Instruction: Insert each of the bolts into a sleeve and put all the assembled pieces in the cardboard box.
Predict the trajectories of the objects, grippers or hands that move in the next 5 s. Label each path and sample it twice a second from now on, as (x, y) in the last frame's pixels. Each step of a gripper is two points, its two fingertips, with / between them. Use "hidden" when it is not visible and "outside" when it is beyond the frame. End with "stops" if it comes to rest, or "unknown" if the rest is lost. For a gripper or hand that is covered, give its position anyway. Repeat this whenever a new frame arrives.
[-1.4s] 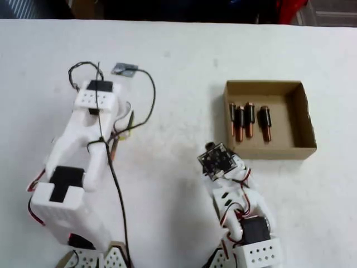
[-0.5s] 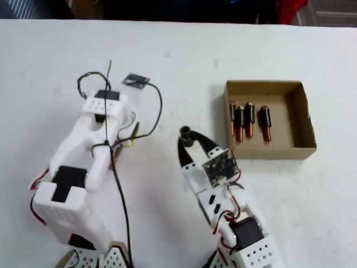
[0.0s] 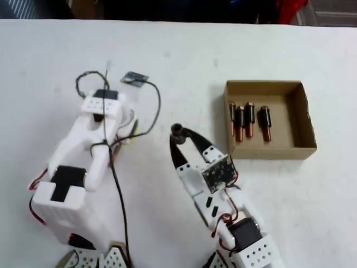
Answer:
copper bolt: (116, 151) hidden hidden hidden (142, 113) (141, 113) (146, 106) (151, 92) (167, 97) (175, 96) (179, 99)
left gripper: (116, 141)/(123, 143) (118, 127)/(126, 130) (120, 113)/(129, 116) (126, 104)/(135, 108) (137, 104)/(148, 110) (138, 105)/(150, 110) (142, 98)/(155, 103) (146, 84)/(160, 88) (162, 89)/(176, 95) (171, 87)/(184, 92) (175, 90)/(187, 95)

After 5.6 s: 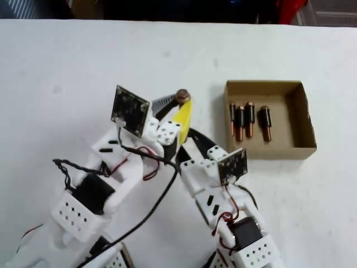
copper bolt: (182, 104) (185, 112) (185, 120) (184, 126) (182, 133) (183, 133) (183, 134) (183, 134) (183, 134) (186, 134) (210, 131)
black sleeve: hidden hidden hidden hidden hidden (182, 133) (182, 134) (182, 134) (182, 134) (186, 134) (210, 131)
left gripper: (178, 94)/(190, 99) (182, 103)/(193, 108) (182, 111)/(193, 116) (176, 109)/(195, 117) (167, 102)/(199, 114) (160, 79)/(195, 92) (104, 90)/(108, 91) (92, 115)/(95, 116) (97, 125)/(100, 126) (93, 135)/(96, 135) (91, 154)/(94, 155)
right gripper: (175, 132)/(187, 128) (175, 132)/(187, 128) (175, 132)/(187, 128) (175, 132)/(187, 128) (175, 133)/(187, 129) (175, 134)/(188, 130) (175, 135)/(188, 131) (175, 135)/(188, 131) (175, 135)/(188, 131) (178, 135)/(192, 132) (203, 131)/(216, 130)

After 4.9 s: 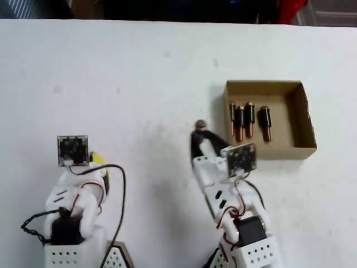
copper bolt: (200, 132) (249, 125) (277, 110) (283, 116) (281, 123) (275, 125) (271, 125) hidden hidden (272, 124) (272, 124)
black sleeve: (200, 132) (249, 125) (278, 107) hidden hidden hidden hidden hidden hidden (272, 118) (272, 118)
preassembled copper bolt with black sleeve: (266, 123) (266, 123) (266, 123) (266, 123) (265, 123) (261, 123) (258, 123) (258, 123) hidden (258, 123) (258, 123)
left gripper: (90, 151)/(94, 152) (93, 165)/(96, 166) (94, 171)/(97, 172) stops
right gripper: (193, 132)/(206, 131) (241, 123)/(254, 125) (271, 106)/(283, 109) (279, 111)/(290, 113) (277, 116)/(287, 118) (271, 118)/(281, 120) (264, 112)/(276, 114) (259, 98)/(271, 98) (255, 105)/(267, 104) (254, 133)/(264, 133) (247, 150)/(254, 150)

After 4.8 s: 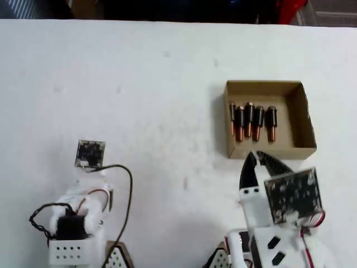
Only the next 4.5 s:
right gripper: (251, 151)/(258, 151) (242, 149)/(248, 148) (234, 149)/(239, 148) (232, 164)/(236, 163) (235, 176)/(239, 175) (237, 177)/(242, 176) (240, 178)/(244, 178) stops

